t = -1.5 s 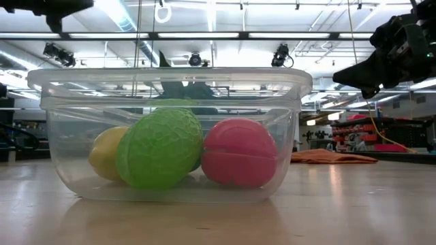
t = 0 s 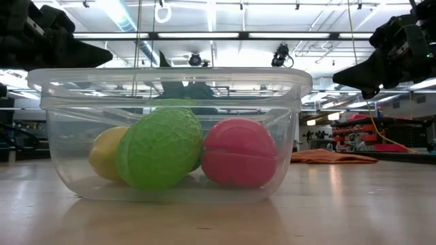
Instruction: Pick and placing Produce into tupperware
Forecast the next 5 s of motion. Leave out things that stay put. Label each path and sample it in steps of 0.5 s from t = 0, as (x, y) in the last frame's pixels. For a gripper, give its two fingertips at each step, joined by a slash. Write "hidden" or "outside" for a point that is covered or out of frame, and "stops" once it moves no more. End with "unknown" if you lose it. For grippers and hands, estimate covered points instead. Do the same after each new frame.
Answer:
robot's right gripper: (333, 80)/(333, 80) (333, 80)/(333, 80) (333, 80)/(333, 80) (333, 80)/(333, 80) (355, 67)/(355, 67) stops

